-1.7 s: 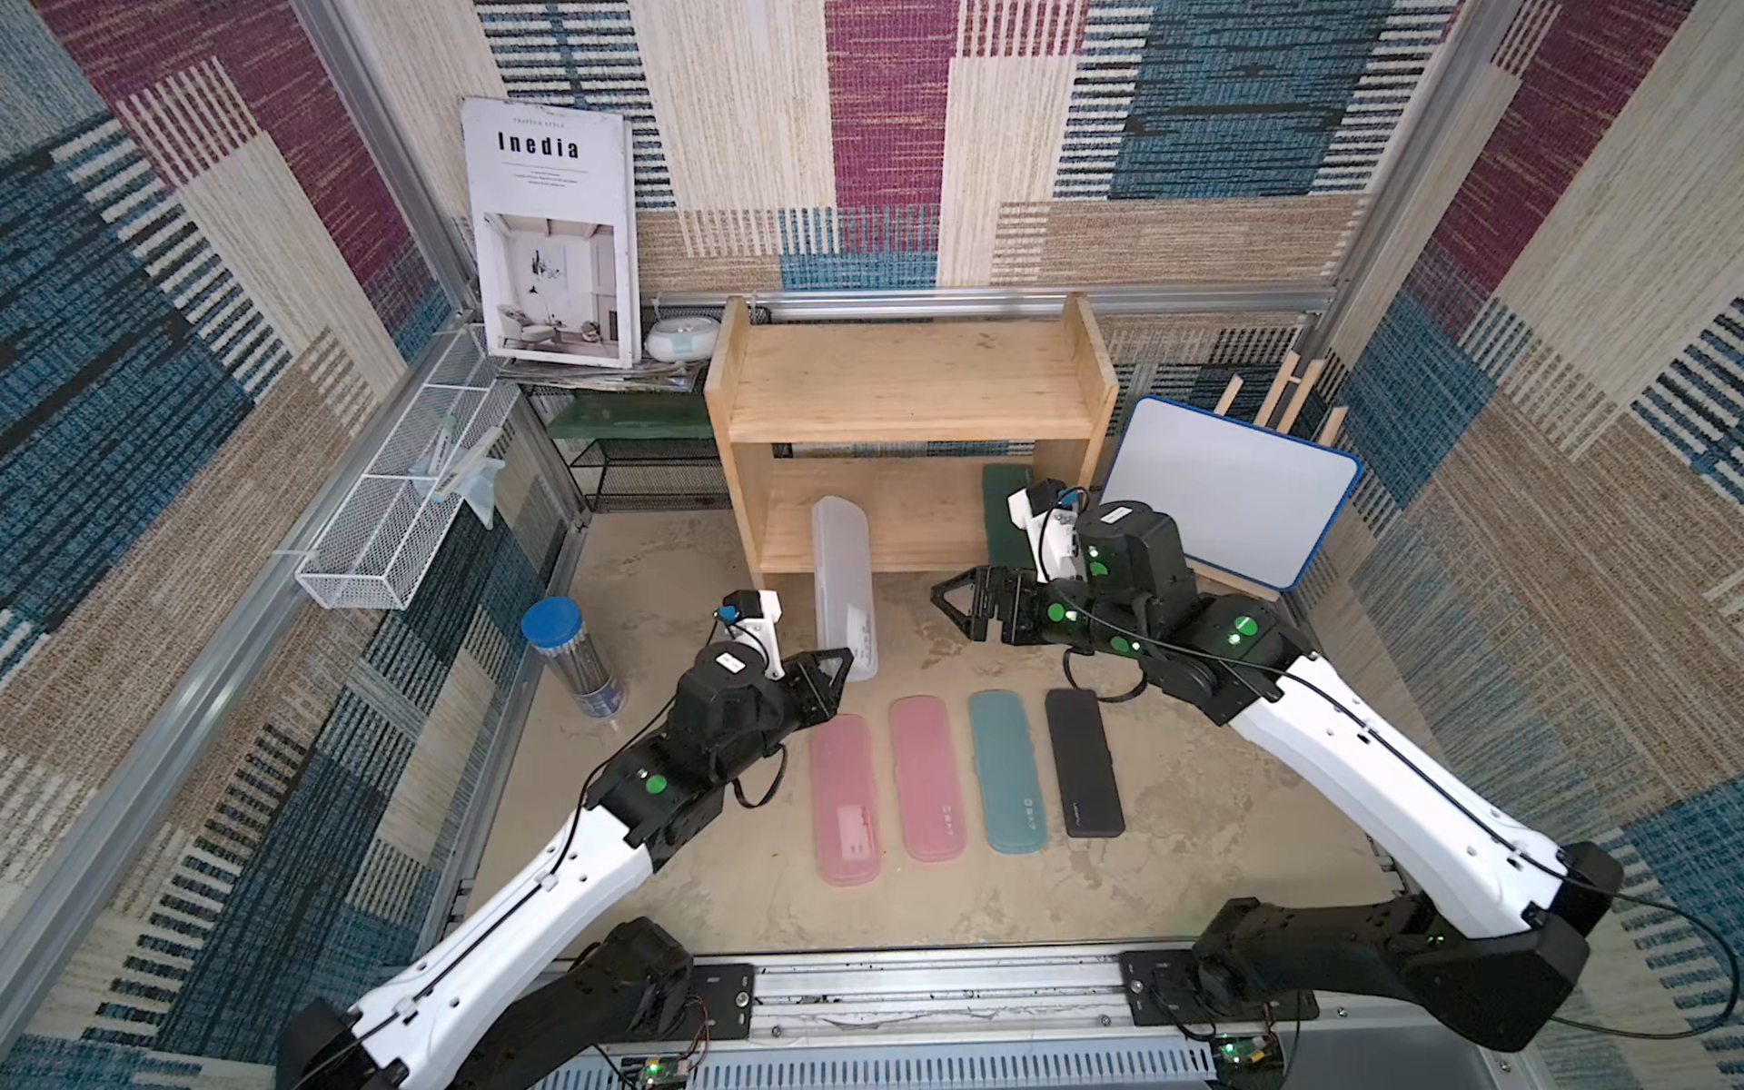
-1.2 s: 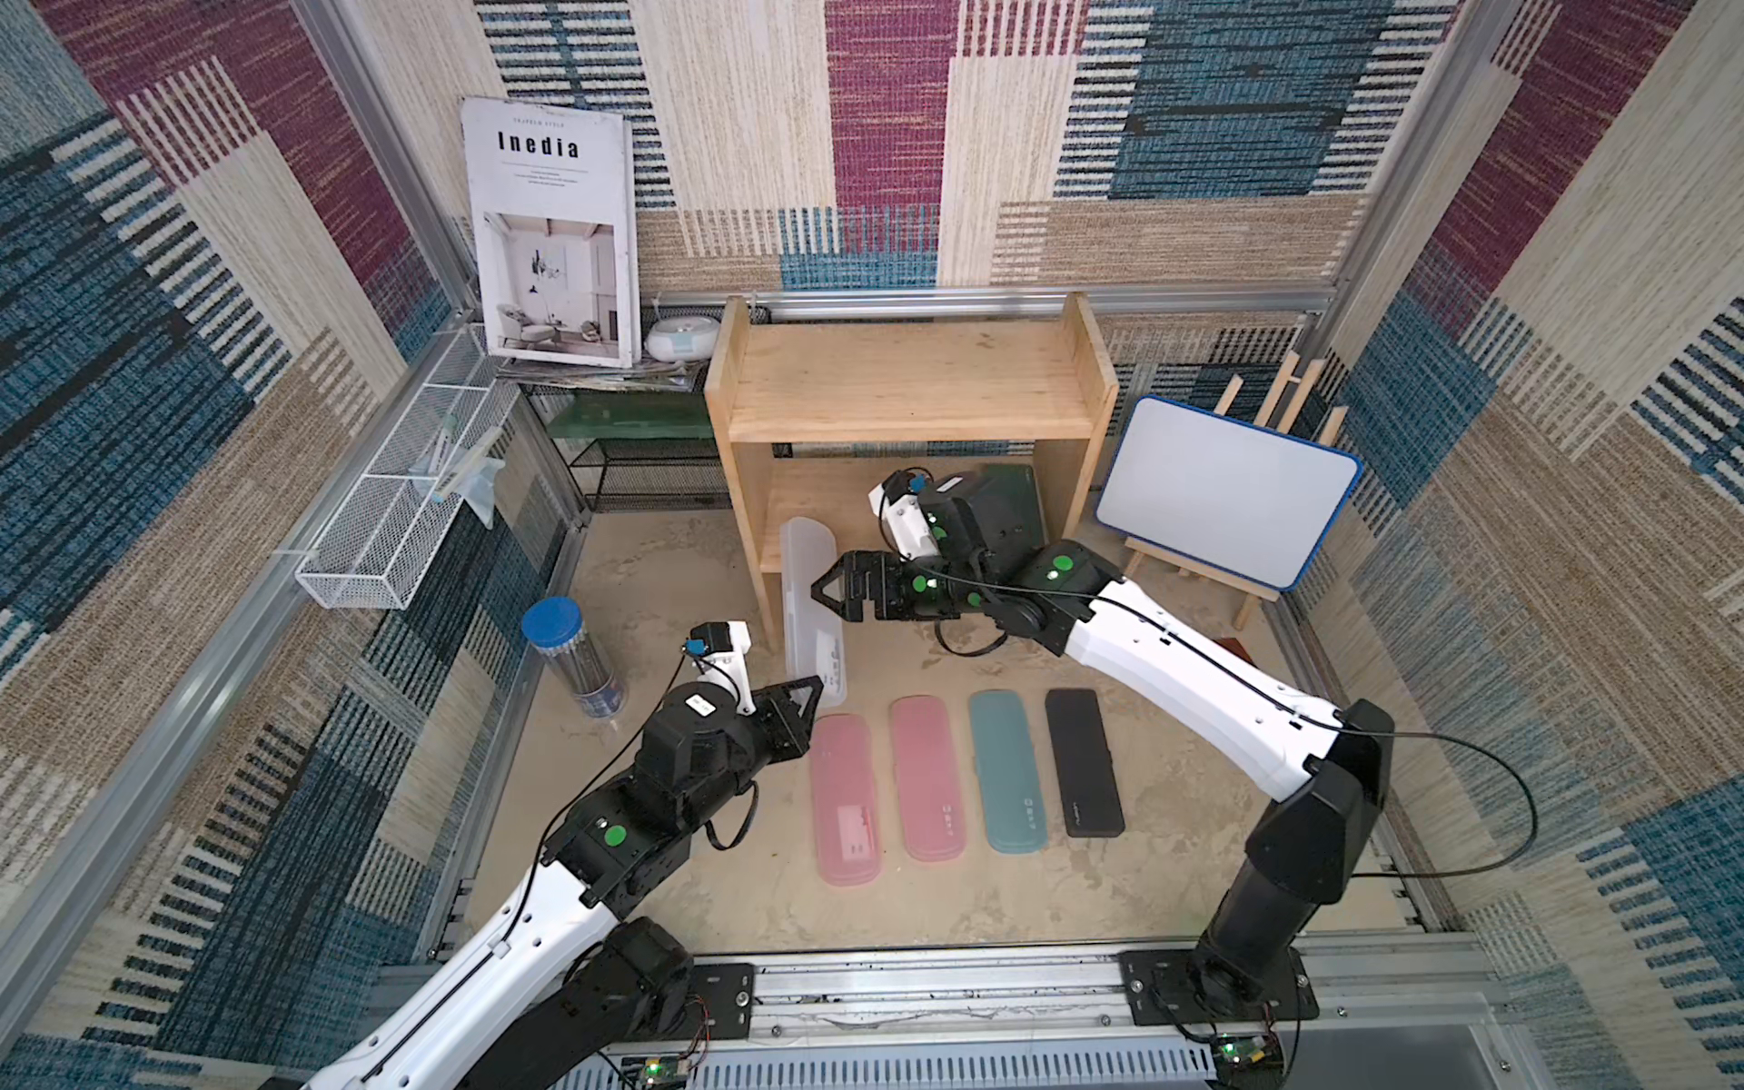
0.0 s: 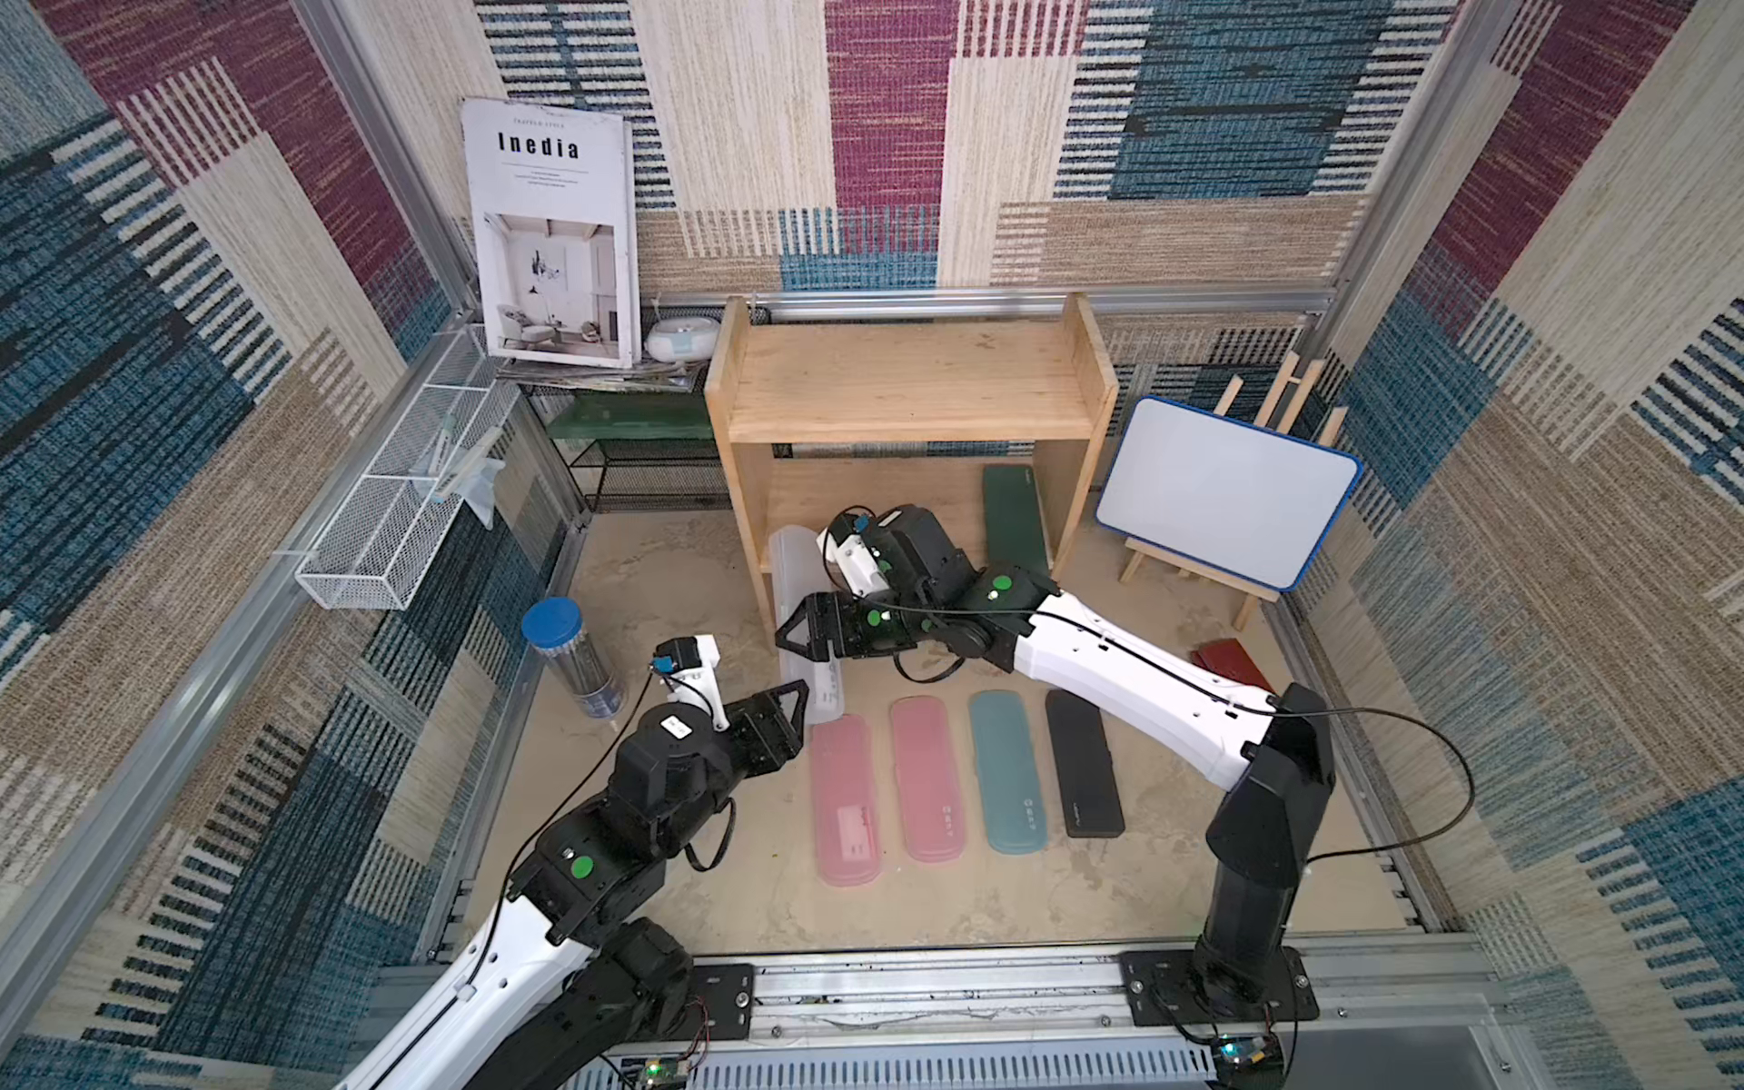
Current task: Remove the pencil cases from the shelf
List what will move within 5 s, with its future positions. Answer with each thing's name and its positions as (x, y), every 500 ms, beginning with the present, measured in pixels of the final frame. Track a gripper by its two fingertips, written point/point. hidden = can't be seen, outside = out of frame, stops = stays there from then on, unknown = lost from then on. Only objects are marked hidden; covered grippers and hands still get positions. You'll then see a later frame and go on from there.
translucent white pencil case: (807, 624) (782, 721) (760, 787) (761, 794) stops
dark green pencil case: (1014, 526) (1014, 526) (1014, 526) (1014, 526) (1014, 526) (1014, 526) (1014, 526) (1014, 526) (1016, 523) (1012, 520) (973, 538)
robot's left gripper: (760, 700)/(804, 685) (635, 693)/(701, 663) (621, 713)/(691, 681) (627, 724)/(698, 692) (630, 719)/(701, 686) (799, 663)/(855, 635) (943, 587)/(997, 559) (990, 590)/(1041, 561) (1002, 593)/(1036, 571) (1008, 577)/(1024, 565) (970, 592)/(985, 584)
robot's right gripper: (779, 641)/(826, 637) (776, 771)/(826, 763) (725, 798)/(779, 795) (738, 802)/(799, 799) (729, 763)/(801, 755) (970, 625)/(1046, 634) (1074, 553)/(1147, 577) (1098, 546)/(1167, 569) (1096, 554)/(1165, 574) (1096, 558)/(1164, 577) (1074, 565)/(1133, 581)

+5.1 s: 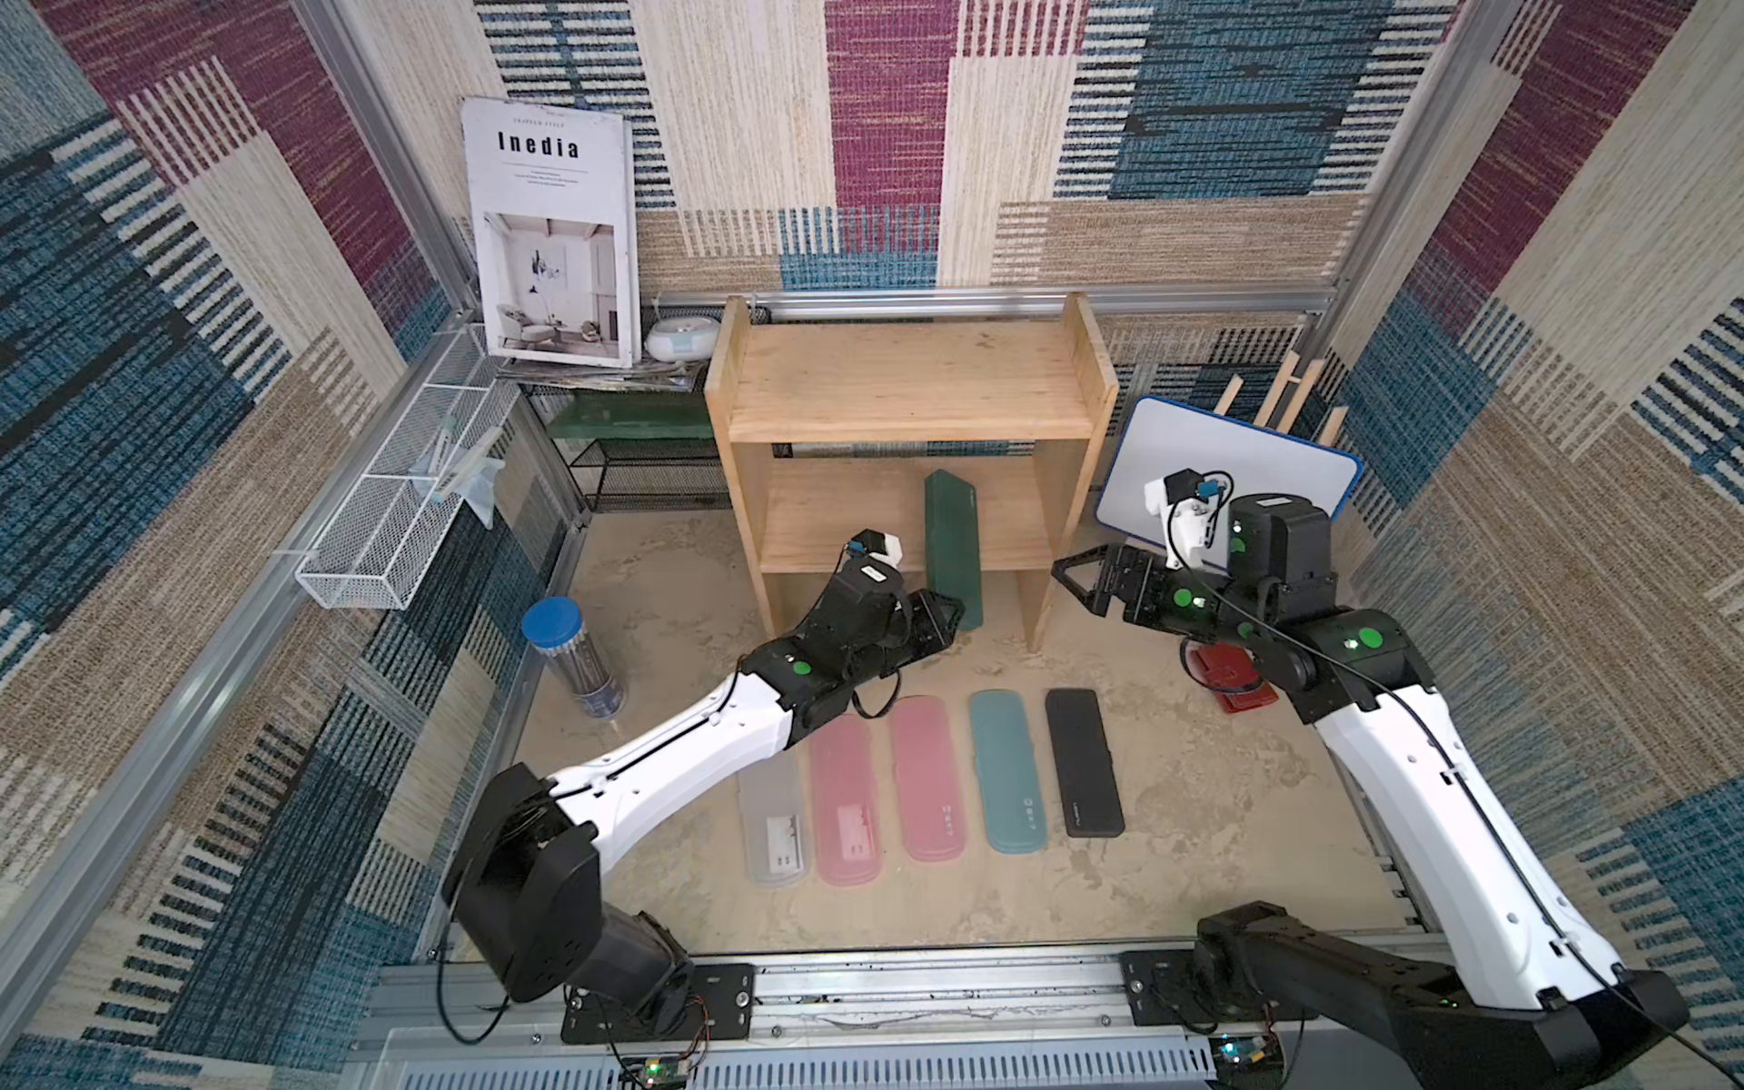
dark green pencil case: (954, 550) (888, 607) (866, 623) (856, 626) (848, 631) (816, 708) (713, 760) (689, 783) (689, 795) stops
robot's left gripper: (946, 614)/(963, 607) (878, 690)/(895, 684) (856, 698)/(874, 692) (848, 698)/(866, 692) (821, 706)/(856, 694) (626, 697)/(714, 662) (568, 641)/(674, 614) (571, 665)/(676, 643) (578, 672)/(681, 650) (615, 691)/(711, 670) (631, 671)/(722, 660)
robot's right gripper: (1053, 568)/(1105, 583) (913, 588)/(965, 597) (844, 594)/(901, 600) (823, 621)/(883, 624) (818, 635)/(862, 636) (811, 705)/(858, 701) (660, 765)/(711, 753) (660, 800)/(712, 789) (648, 799)/(717, 784) (777, 702)/(847, 687) (1065, 590)/(1150, 593)

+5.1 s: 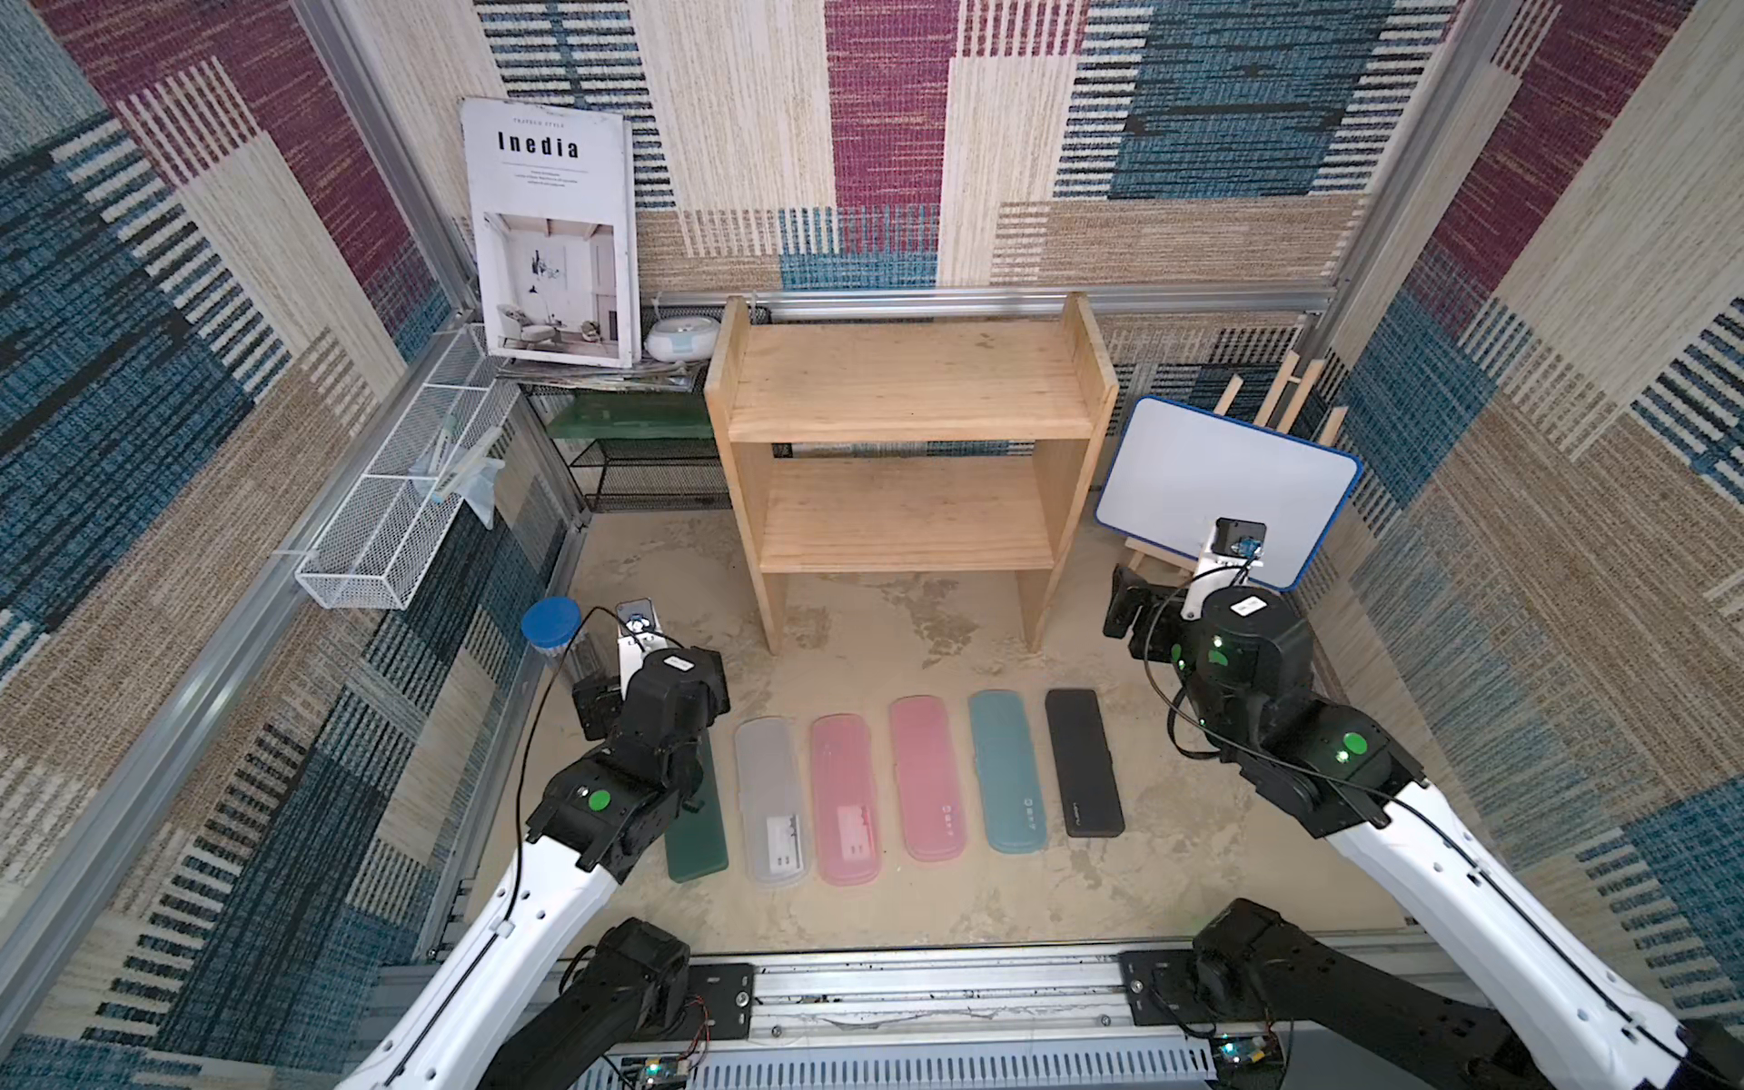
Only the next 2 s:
robot's left gripper: (607, 672)/(695, 653) (637, 638)/(710, 623) (633, 646)/(700, 632) (652, 671)/(719, 661) (658, 662)/(725, 656)
robot's right gripper: (1116, 570)/(1204, 582) (1149, 581)/(1223, 601) (1165, 609)/(1234, 628) (1156, 630)/(1224, 645) (1131, 646)/(1200, 648)

